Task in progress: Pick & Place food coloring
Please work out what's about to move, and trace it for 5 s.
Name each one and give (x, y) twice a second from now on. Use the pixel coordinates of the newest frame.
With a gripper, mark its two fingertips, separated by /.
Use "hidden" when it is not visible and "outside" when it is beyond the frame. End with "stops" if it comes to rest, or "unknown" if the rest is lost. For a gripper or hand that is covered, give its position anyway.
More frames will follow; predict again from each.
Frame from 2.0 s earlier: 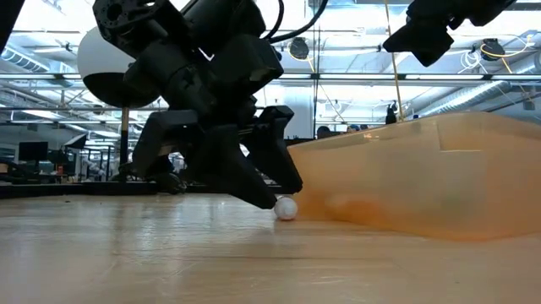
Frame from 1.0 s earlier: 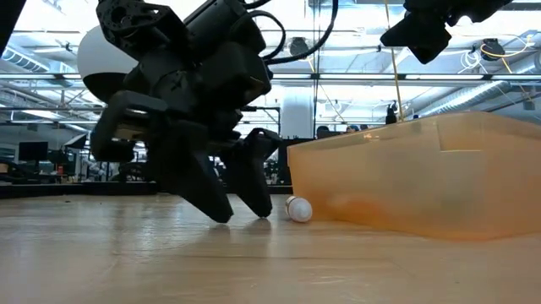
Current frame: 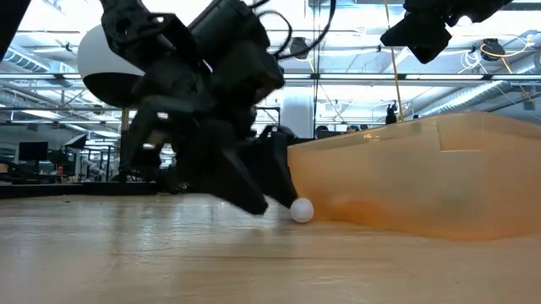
orange food coloring bottle with white cap: (301, 209) (300, 210) (302, 211) (309, 213) (304, 213) (305, 213) (308, 214) (310, 215) (312, 215) (328, 215) (325, 216)
translucent orange plastic bin: (427, 177) (433, 177) (438, 177) stops
robot's left gripper: (302, 206)/(273, 214) (307, 222)/(272, 230) (275, 233)/(233, 232) (279, 229)/(238, 226) (306, 214)/(277, 220) (318, 197)/(293, 189) (294, 218)/(262, 204) (298, 222)/(297, 207) (286, 228)/(297, 217) (288, 225)/(291, 223) (305, 207)/(293, 227)

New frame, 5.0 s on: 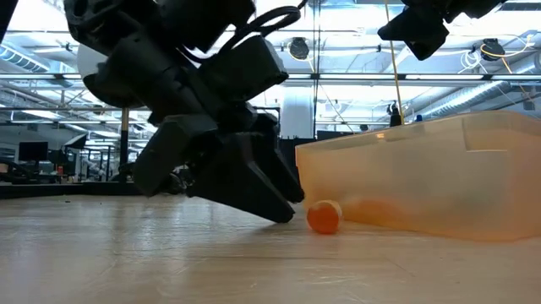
orange food coloring bottle with white cap: (325, 216) (328, 216) (330, 216) (322, 216) (319, 215) (323, 215) (324, 215) (325, 215) (325, 215) (325, 215) (289, 215)
translucent orange plastic bin: (438, 177) (438, 177) (438, 177) (438, 177) (442, 177) (453, 177) stops
robot's left gripper: (305, 207)/(293, 227) (319, 196)/(291, 203) (323, 188)/(332, 169) (332, 226)/(368, 209) (332, 249)/(358, 249) (334, 243)/(332, 257) (326, 248)/(314, 269) (299, 267)/(278, 289) (288, 272)/(263, 294) (286, 274)/(266, 292) (276, 263)/(270, 267)

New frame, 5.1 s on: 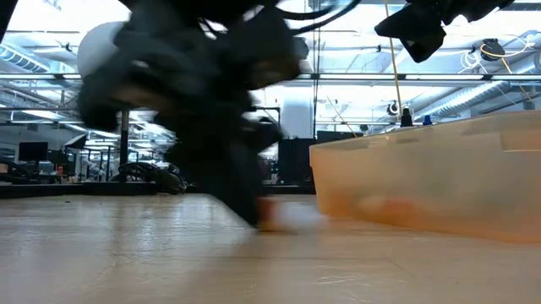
orange food coloring bottle with white cap: (281, 215) (307, 103) (321, 81) (325, 77) (333, 69) (415, 63) hidden hidden hidden hidden hidden
robot's left gripper: (256, 240)/(249, 243) (303, 109)/(303, 111) (319, 85)/(321, 87) (321, 83)/(322, 86) (324, 70)/(330, 73) (304, 28)/(304, 20) (274, 44)/(273, 35) (274, 44)/(273, 35) (274, 44)/(273, 35) (274, 44)/(272, 35) (196, 49)/(191, 40)
robot's right gripper: (394, 1)/(377, 29) (364, 27)/(357, 42) (331, 75)/(329, 80) (325, 79)/(324, 83) (331, 76)/(330, 77) (407, 60)/(405, 62) (523, 133)/(518, 134) outside outside/(534, 193) outside outside/(439, 24)

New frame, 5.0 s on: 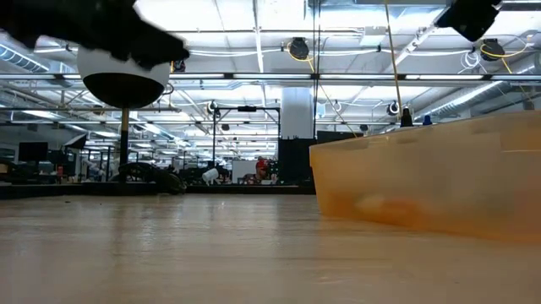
robot's left gripper: (196, 49)/(191, 40) (148, 79)/(137, 68) (145, 85)/(134, 74) (148, 96)/(139, 84) (150, 96)/(142, 89) stops
robot's right gripper: outside/(439, 24) (430, 40)/(420, 54) (418, 77)/(408, 88) (414, 76)/(404, 85) (410, 78)/(402, 87) stops

